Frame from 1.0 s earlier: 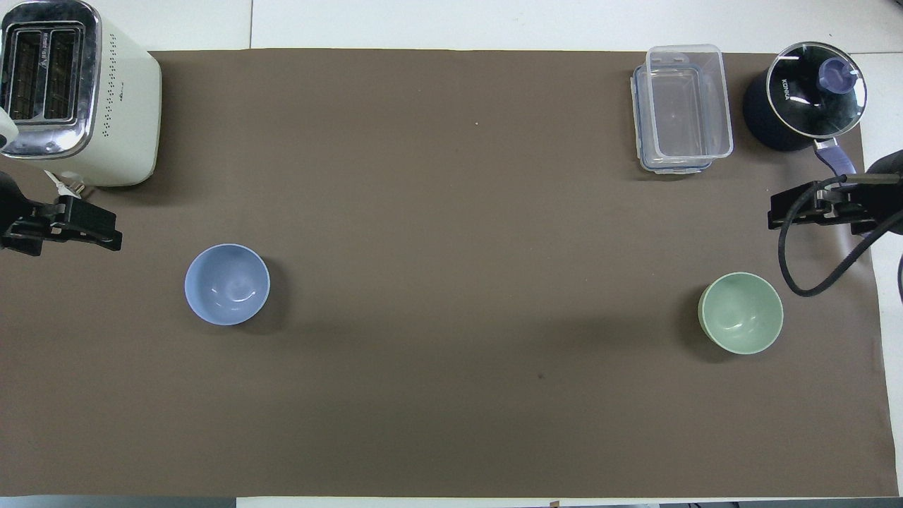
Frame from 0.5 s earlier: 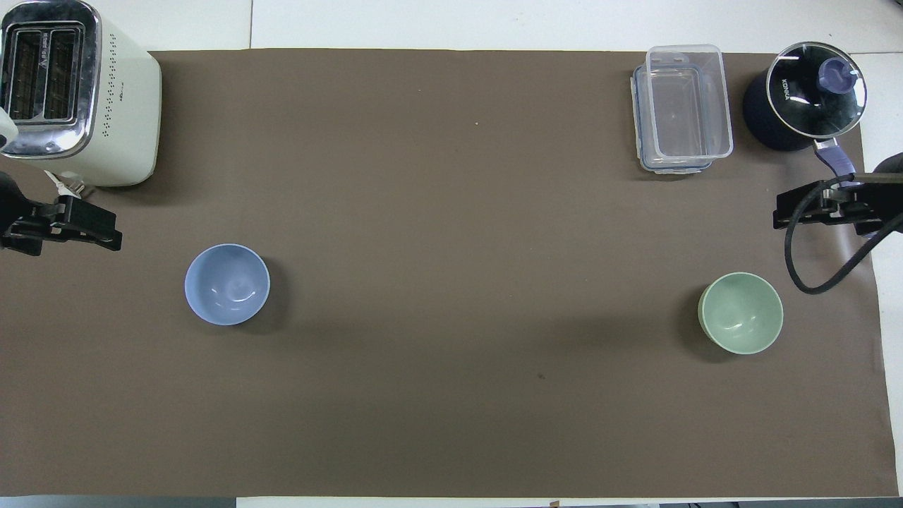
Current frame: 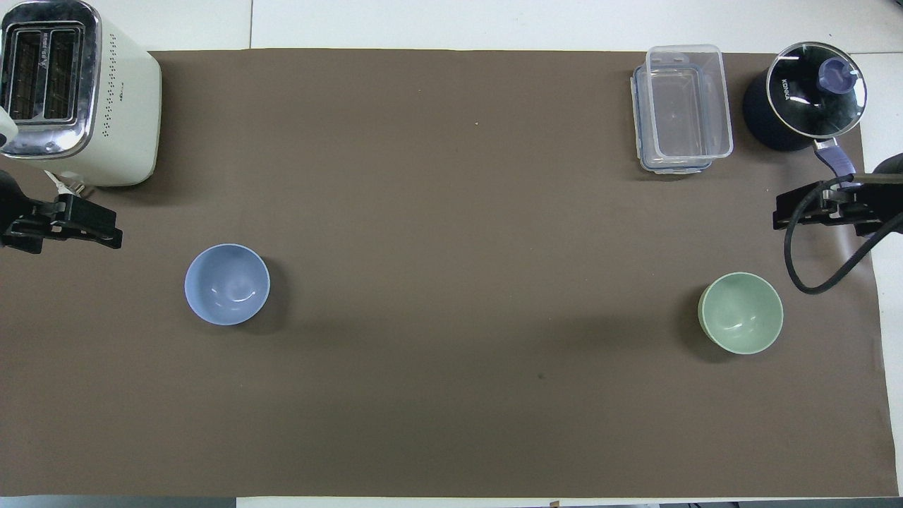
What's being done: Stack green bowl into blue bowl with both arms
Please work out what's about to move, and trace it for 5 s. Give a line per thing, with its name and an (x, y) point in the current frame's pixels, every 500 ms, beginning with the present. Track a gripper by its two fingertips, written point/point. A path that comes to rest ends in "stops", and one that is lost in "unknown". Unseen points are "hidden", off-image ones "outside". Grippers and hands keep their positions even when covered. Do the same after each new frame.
blue bowl: (227, 284) (227, 284) (227, 284) (227, 284) (235, 270) (329, 245) (441, 279) (461, 291) stops
green bowl: (741, 312) (741, 312) (741, 312) (741, 312) (741, 312) (740, 312) (738, 311) (748, 296) (722, 274) (597, 286) (494, 292)
robot's left gripper: (112, 238)/(36, 243) (172, 244)/(110, 246) (216, 270)/(166, 267) (216, 280)/(179, 276) (197, 273)/(195, 273) (301, 248)/(299, 248) (402, 281)/(400, 282) (426, 291)/(420, 292) (364, 243)/(311, 255) (172, 232)/(111, 239) (118, 232)/(43, 235)
robot's right gripper: (858, 226)/(780, 220) (857, 239)/(782, 233) (830, 293)/(767, 288) (823, 313)/(767, 309) (807, 317)/(757, 313) (791, 317)/(756, 314) (772, 316)/(767, 316) (795, 296)/(793, 296) (763, 272)/(760, 272) (630, 279)/(627, 280) (526, 282)/(523, 283)

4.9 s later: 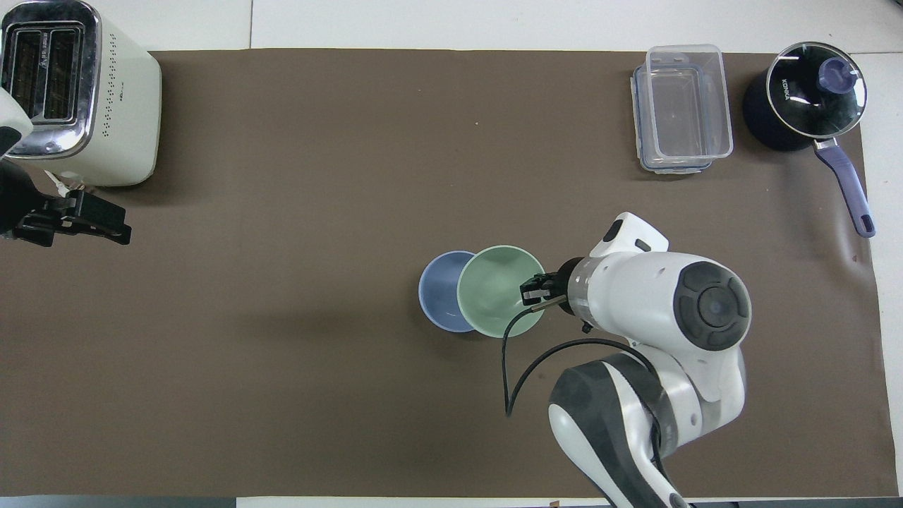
green bowl: (502, 291) (466, 295) stops
robot's left gripper: (120, 233)/(46, 236) (120, 234)/(47, 234) (120, 230)/(46, 229) (120, 230)/(46, 229) (120, 229)/(46, 228) (132, 230)/(57, 226) (116, 229)/(40, 227) (102, 232)/(23, 231) (103, 233)/(24, 232) (108, 237)/(30, 235) (109, 237)/(31, 237)
robot's right gripper: (540, 280)/(537, 281) (502, 283)/(499, 283) (499, 286)/(496, 286) (511, 282)/(486, 290) (618, 268)/(562, 275) (732, 258)/(671, 254) (769, 242)/(702, 238) (810, 213)/(736, 210) (810, 212)/(734, 211) (823, 226)/(746, 222) (826, 231)/(749, 225)

